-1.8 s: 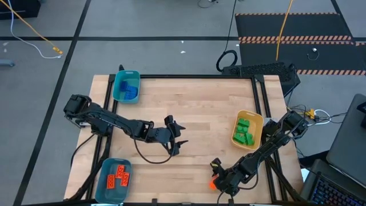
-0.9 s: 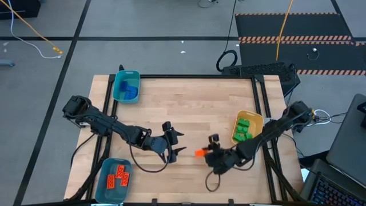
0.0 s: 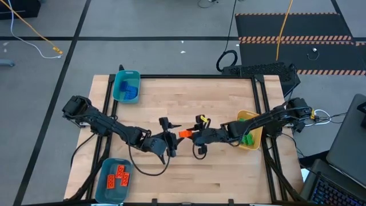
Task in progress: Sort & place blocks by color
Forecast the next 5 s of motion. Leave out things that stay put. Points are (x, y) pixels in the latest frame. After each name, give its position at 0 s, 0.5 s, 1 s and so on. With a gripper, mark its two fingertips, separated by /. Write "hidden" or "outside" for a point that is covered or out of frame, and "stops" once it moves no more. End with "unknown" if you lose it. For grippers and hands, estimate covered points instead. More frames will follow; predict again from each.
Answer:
orange block: (185, 134) (183, 129) (182, 129) (182, 129) (182, 127) (177, 116) (173, 116) (149, 141) (119, 173) (109, 179) (109, 183)
robot's left gripper: (182, 126)/(184, 137) (182, 124)/(184, 136) (181, 123)/(183, 135) (181, 126)/(183, 132) (181, 126)/(182, 131) (175, 112)/(177, 117) (171, 112)/(173, 117) (157, 143)/(157, 148) (121, 167)/(124, 172) (106, 178)/(111, 183) (103, 173)/(114, 183)
robot's right gripper: (187, 135)/(187, 130) (185, 130)/(185, 125) (184, 130)/(183, 125) (184, 130)/(183, 125) (184, 132)/(183, 123) (190, 132)/(189, 121) (189, 135)/(189, 124) (194, 133)/(194, 123) (194, 133)/(195, 122) (195, 141)/(195, 131) (198, 141)/(198, 131)

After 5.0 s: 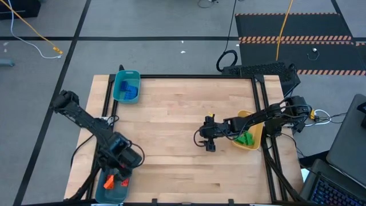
robot's left gripper: (103, 173)/(114, 183) (121, 160)/(124, 166) (164, 130)/(165, 134) (185, 116)/(185, 116) (182, 116)/(182, 116) (168, 117)/(168, 117) (153, 120)/(153, 120) (150, 119)/(150, 119) (147, 116)/(147, 116) stops
robot's right gripper: (198, 141)/(198, 131) (194, 140)/(194, 129) (198, 134)/(197, 122) (205, 130)/(205, 119) (205, 124)/(205, 123) (211, 122)/(211, 122) (222, 119)/(222, 119) (234, 119)/(234, 119) (231, 123)/(231, 123) (226, 121)/(226, 121) (226, 130)/(226, 130)

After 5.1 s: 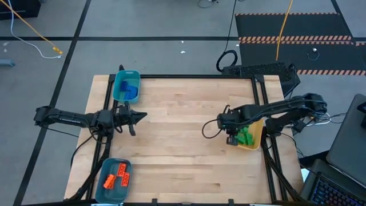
robot's right gripper: (228, 132)/(228, 132) (241, 136)/(241, 136) (231, 136)/(231, 136) (241, 139)/(241, 139) (230, 131)/(230, 131) (220, 133)/(220, 133) (226, 129)/(226, 129) (227, 127)/(227, 127) stops

